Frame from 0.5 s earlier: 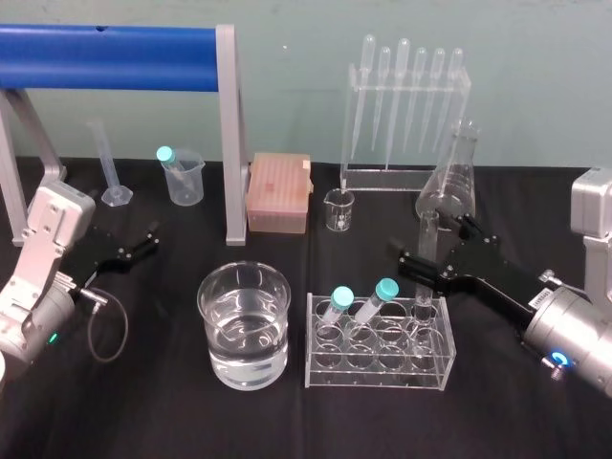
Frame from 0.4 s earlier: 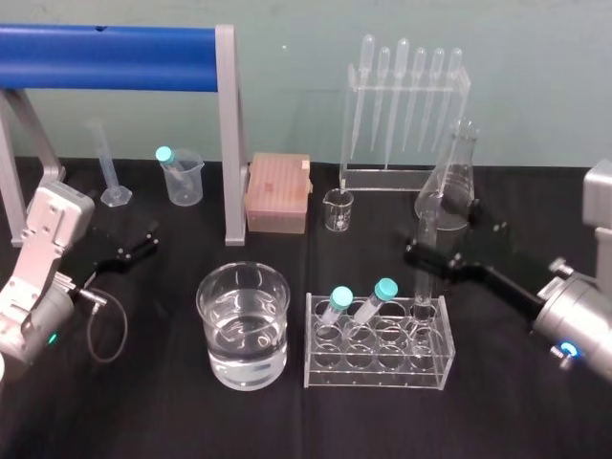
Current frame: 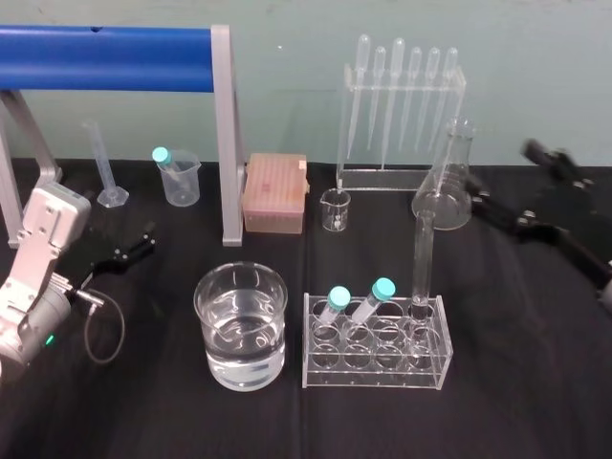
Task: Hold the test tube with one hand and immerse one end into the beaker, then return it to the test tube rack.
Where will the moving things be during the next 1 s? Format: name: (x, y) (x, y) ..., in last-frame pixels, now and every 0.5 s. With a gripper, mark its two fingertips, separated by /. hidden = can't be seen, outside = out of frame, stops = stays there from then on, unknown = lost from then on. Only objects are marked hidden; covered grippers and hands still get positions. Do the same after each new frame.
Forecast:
robot's right gripper: (466, 175)/(524, 145) (502, 240)/(555, 231) (476, 254)/(523, 245)

